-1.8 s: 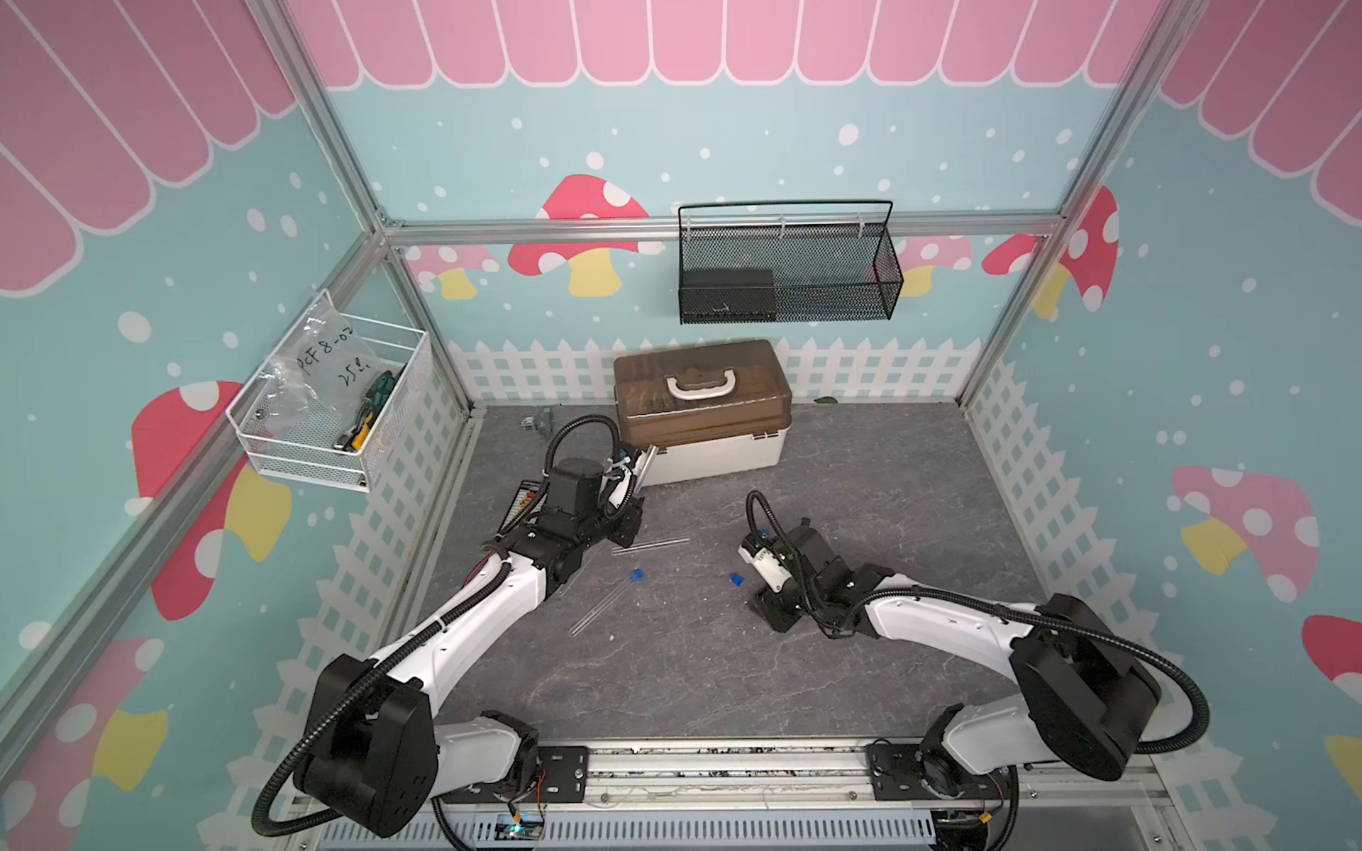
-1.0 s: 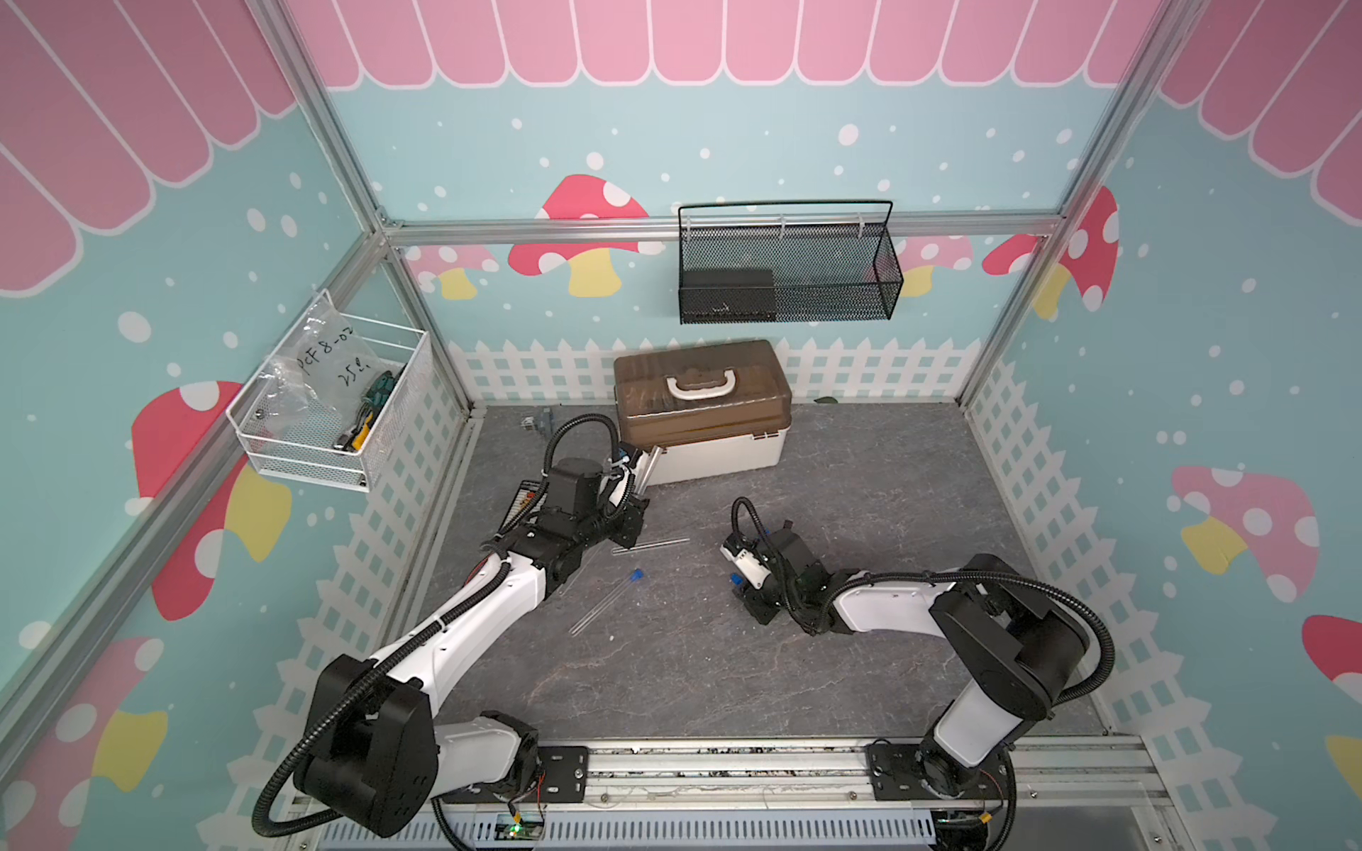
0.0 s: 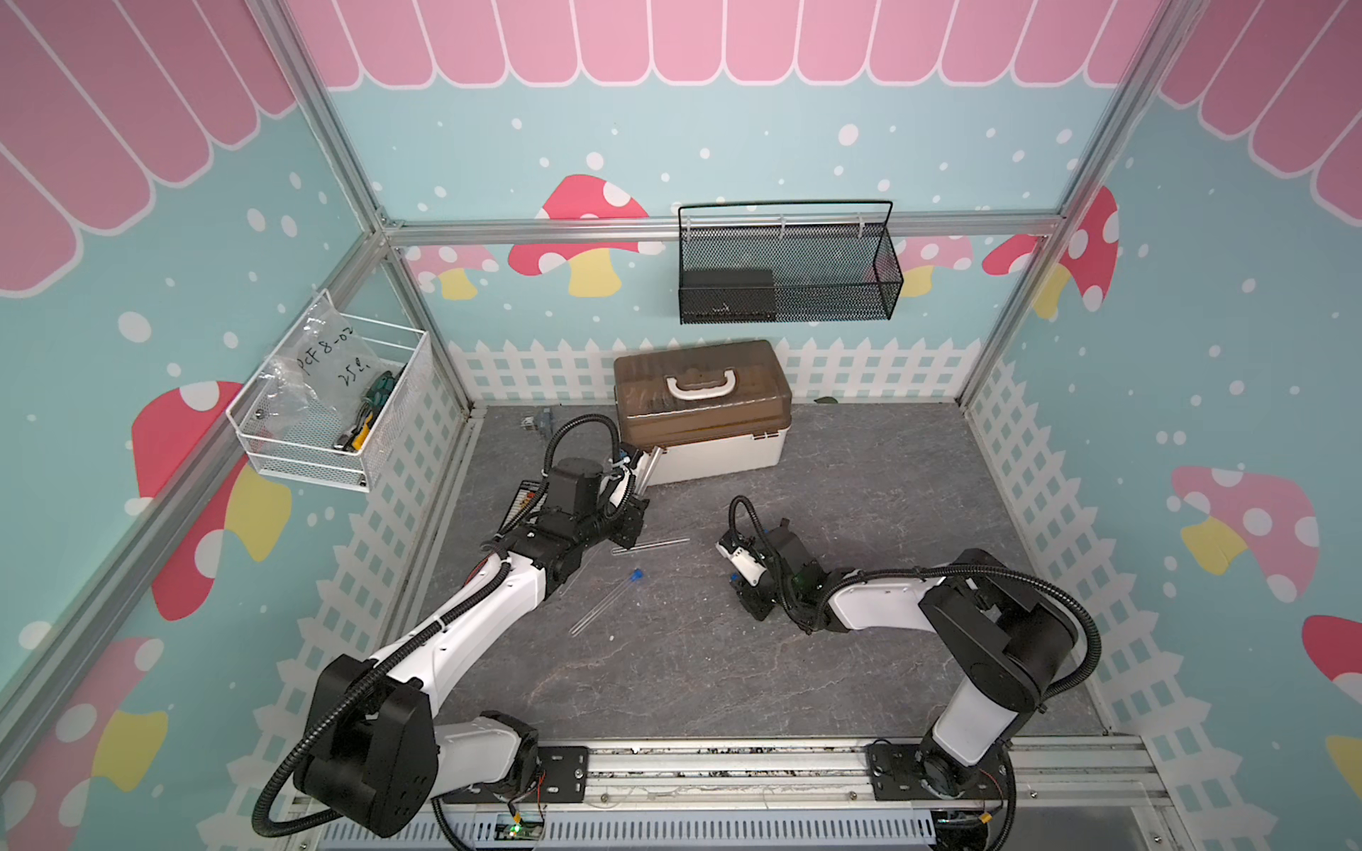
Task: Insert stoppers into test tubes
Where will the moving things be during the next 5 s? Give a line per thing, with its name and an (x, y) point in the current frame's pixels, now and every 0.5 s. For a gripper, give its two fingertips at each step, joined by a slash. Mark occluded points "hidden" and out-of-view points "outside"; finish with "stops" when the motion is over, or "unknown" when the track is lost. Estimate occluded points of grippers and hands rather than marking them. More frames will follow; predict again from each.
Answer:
clear test tube: (636, 481) (636, 481) (651, 505) (678, 550) (700, 588) stops
robot's left gripper: (639, 497)/(645, 500) (639, 497)/(645, 501) (651, 505)/(656, 510) (673, 550)/(676, 557) (690, 582)/(690, 590) stops
robot's right gripper: (733, 585)/(741, 576) (734, 583)/(739, 578) (740, 581)/(745, 576) (761, 585)/(764, 579) (757, 598)/(759, 592) (751, 603)/(752, 597) stops

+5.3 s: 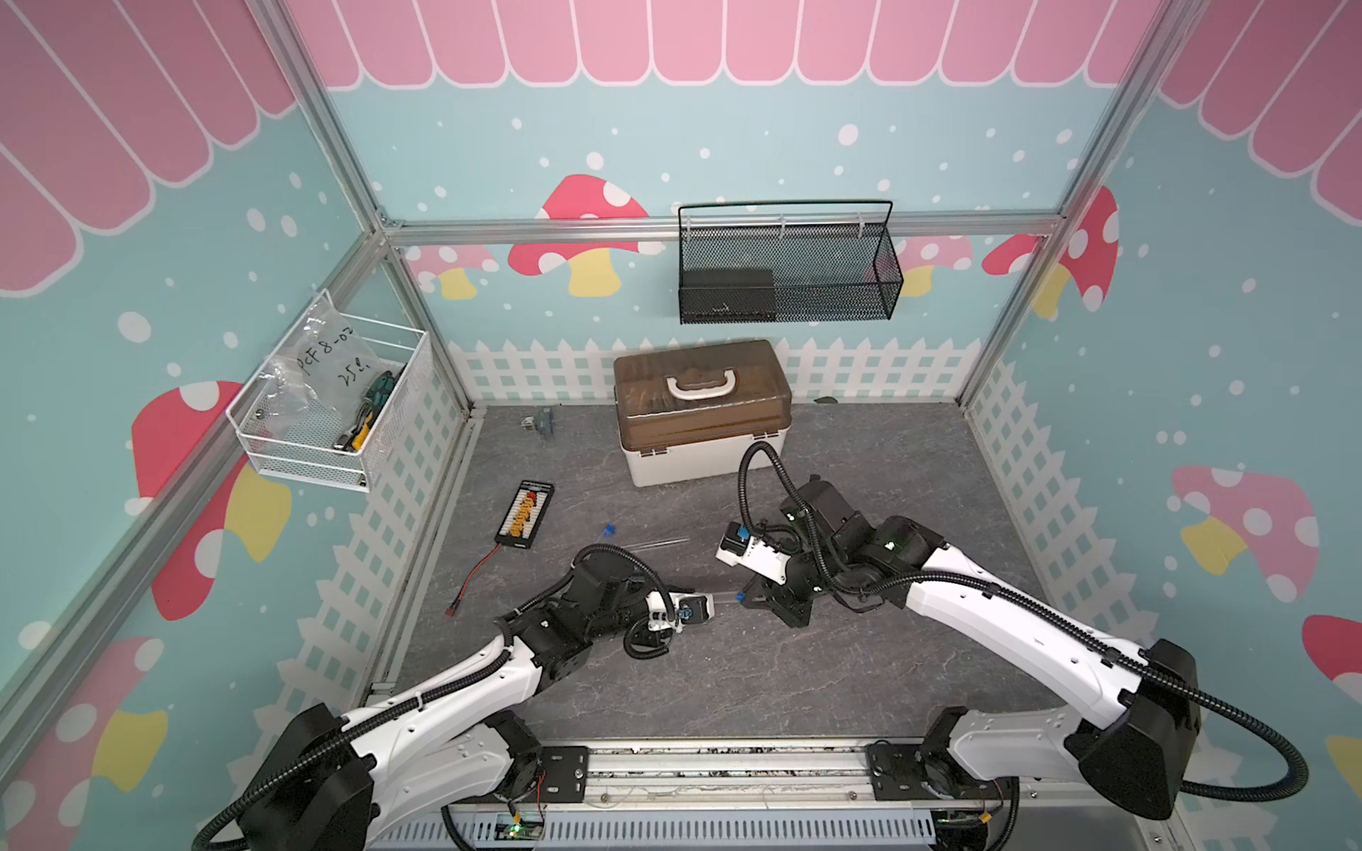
clear test tube: (696, 598) (696, 598) (693, 603) (700, 611) (714, 609) (716, 585) (718, 566) (719, 566) (721, 566) (723, 564) (700, 532)
blue stopper: (741, 598) (741, 600) (737, 605) (744, 617) (753, 612) (741, 569) (733, 534) (735, 534) (737, 534) (741, 532) (726, 502)
robot's left gripper: (693, 593)/(694, 601) (692, 588)/(692, 595) (686, 588)/(687, 595) (709, 609)/(709, 616) (721, 583)/(723, 591) (732, 562)/(735, 569) (730, 558)/(734, 566) (731, 560)/(735, 567) (735, 559)/(739, 567) (738, 555)/(742, 562) (693, 548)/(698, 553)
robot's right gripper: (744, 602)/(745, 598) (742, 603)/(743, 599) (731, 602)/(732, 599) (701, 585)/(713, 565) (769, 548)/(791, 539) (747, 539)/(756, 548) (740, 522)/(746, 535) (733, 529)/(738, 539) (735, 529)/(737, 538) (741, 520)/(742, 529) (802, 501)/(809, 500)

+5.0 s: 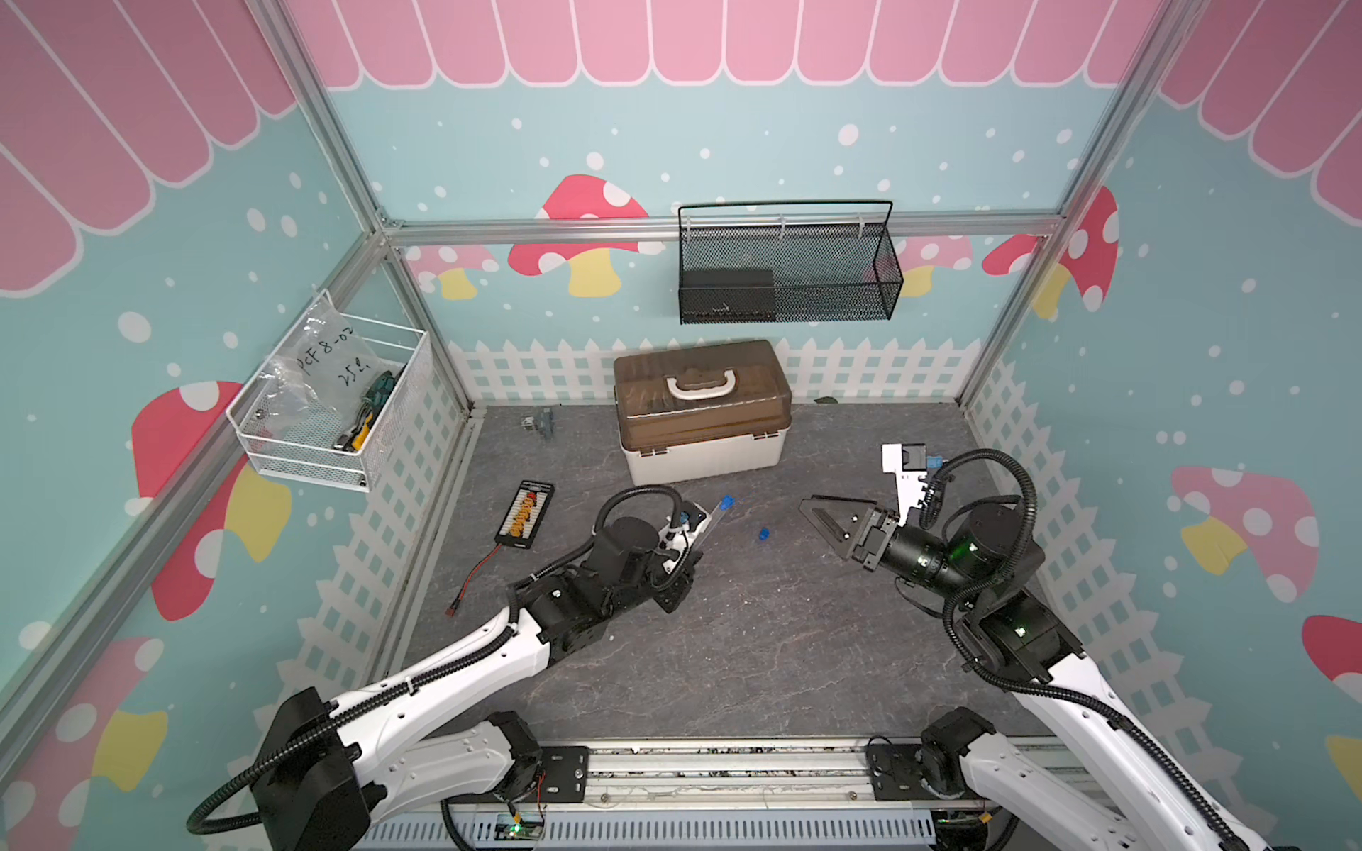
clear test tube: (700, 532) hidden hidden hidden hidden (649, 613) stops
blue stopper: (726, 502) hidden hidden hidden hidden (689, 589) stops
robot's left gripper: (693, 548)/(698, 553) (661, 572)/(665, 578) (639, 609)/(642, 615) (644, 612)/(647, 618) (640, 609)/(646, 621) (655, 570)/(665, 589) (666, 518)/(679, 539) (657, 521)/(661, 544) (660, 527)/(662, 548) (658, 534)/(660, 550) (654, 540)/(655, 553)
robot's right gripper: (802, 501)/(809, 500) (797, 520)/(813, 521) (798, 530)/(816, 530) (797, 534)/(815, 534) (800, 543)/(819, 543) (798, 544)/(821, 541) (798, 524)/(825, 508) (782, 527)/(805, 506) (782, 520)/(807, 498) stops

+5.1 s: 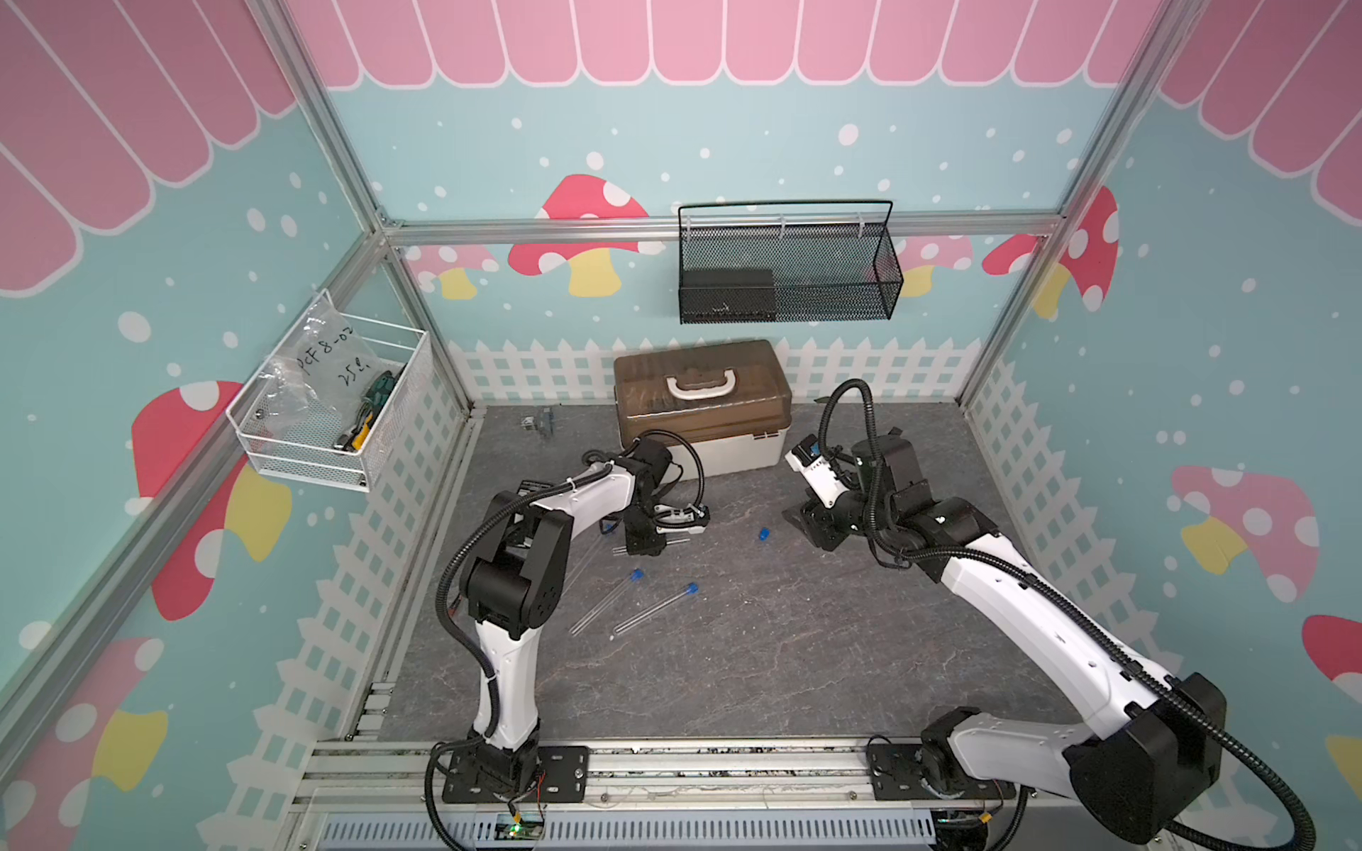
clear test tube: (651, 547) (652, 545) (661, 534) (684, 520) (698, 541) (699, 543) (700, 546) (699, 549) (695, 553) (694, 538) (694, 509)
robot's left gripper: (654, 540)/(655, 553) (652, 541)/(653, 550) (660, 526)/(660, 532) (692, 532)/(693, 538) (704, 534)/(705, 540) (706, 536)/(707, 542) (707, 537)/(708, 543) (703, 535)/(706, 553) (702, 541)/(705, 554) (704, 545)/(706, 552) (698, 510)/(701, 516)
robot's right gripper: (785, 513)/(806, 494) (786, 512)/(807, 494) (786, 514)/(807, 500) (753, 528)/(774, 525) (715, 530)/(732, 531) (717, 533)/(728, 535) (720, 534)/(726, 535) (718, 537)/(721, 538) (717, 539)/(720, 540) (716, 536)/(727, 539) (779, 532)/(799, 532)

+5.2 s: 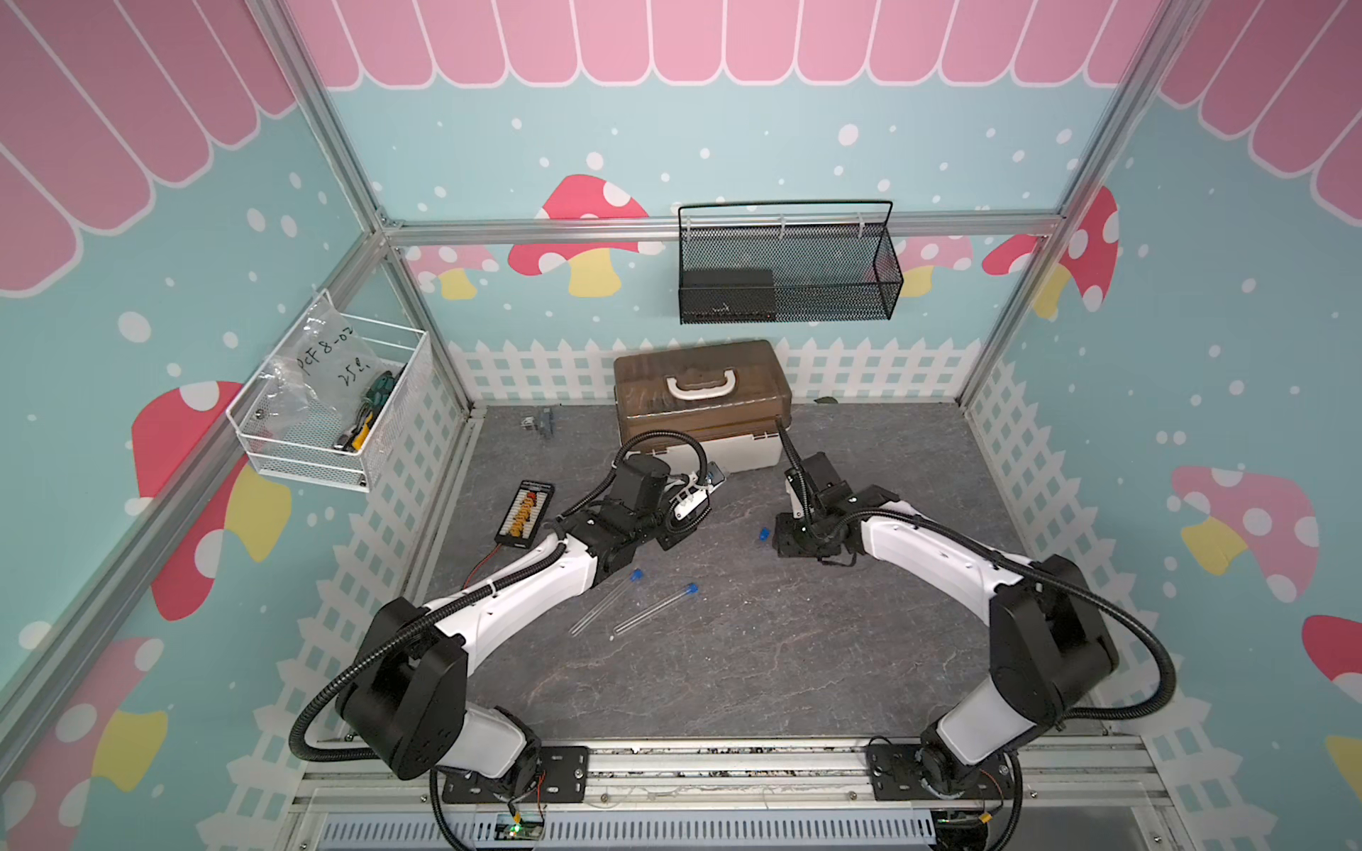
clear test tube: (694, 498) (687, 491) (680, 485) (673, 479) (673, 479) (673, 479) (673, 483) (665, 499) (653, 519) (647, 530) (647, 530)
blue stopper: (764, 534) (764, 534) (764, 534) (764, 534) (764, 534) (764, 534) (772, 545) (769, 588) (762, 612) stops
robot's left gripper: (689, 494)/(693, 500) (676, 484)/(681, 490) (668, 479)/(673, 485) (671, 479)/(676, 484) (672, 480)/(677, 486) (672, 480)/(677, 485) (671, 483)/(676, 488) (664, 494)/(669, 499) (646, 523)/(650, 529) stops
robot's right gripper: (774, 542)/(797, 542) (770, 513)/(784, 491) (781, 549)/(774, 528) (775, 541)/(766, 523) (772, 542)/(766, 532) (771, 544)/(767, 537) (771, 547)/(769, 542) (773, 604)/(772, 598) (759, 614)/(758, 606) stops

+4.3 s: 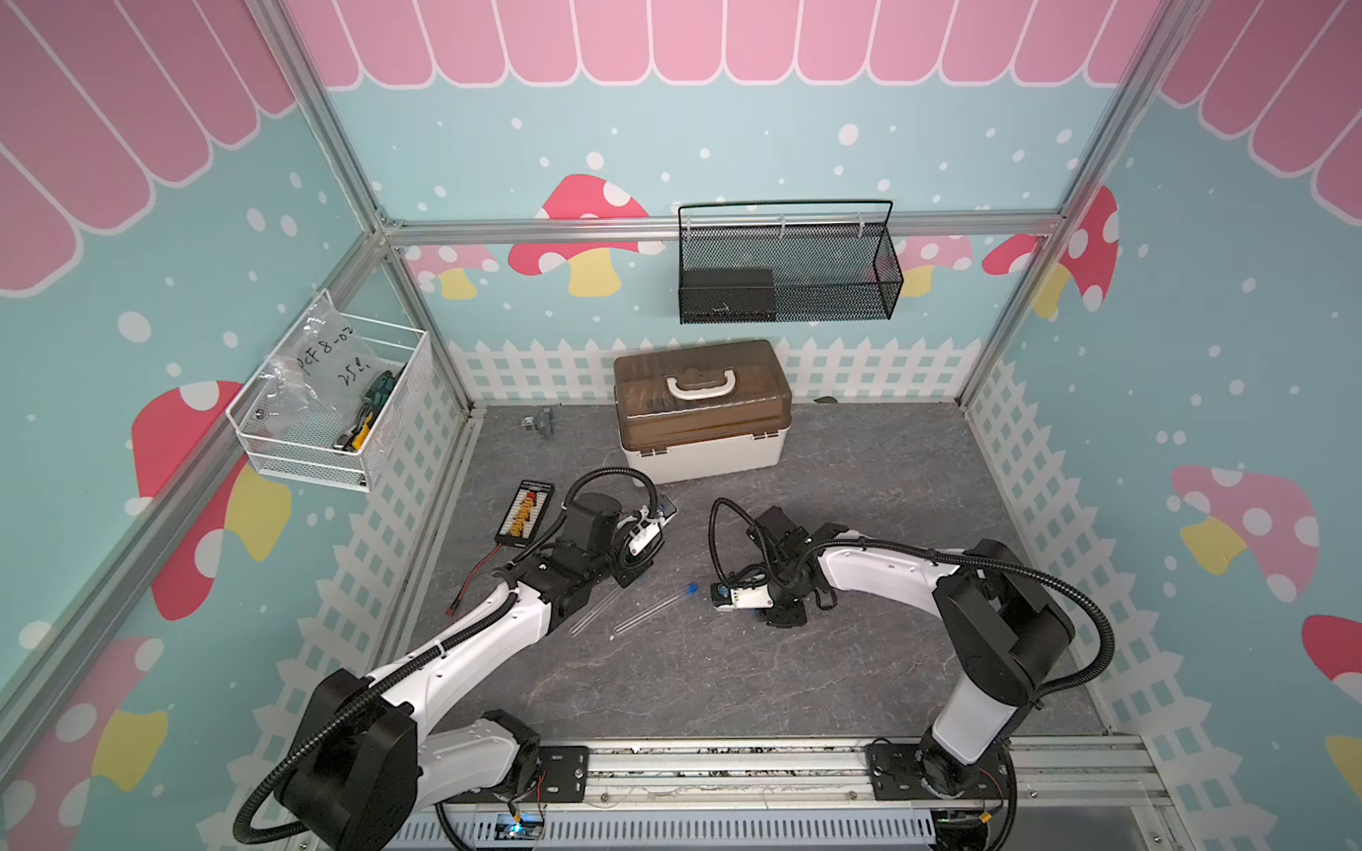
clear test tube: (647, 530) (647, 530) (647, 530) (645, 530) (645, 530) (645, 530) (645, 530) (645, 531) (645, 535) (663, 562) (680, 591)
robot's left gripper: (646, 529)/(650, 535) (645, 528)/(650, 533) (645, 528)/(650, 533) (645, 526)/(649, 531) (646, 526)/(651, 532) (646, 526)/(651, 532) (647, 527)/(651, 532) (647, 527)/(652, 533) (647, 527)/(652, 533) (664, 551)/(666, 558) (682, 574)/(682, 581)

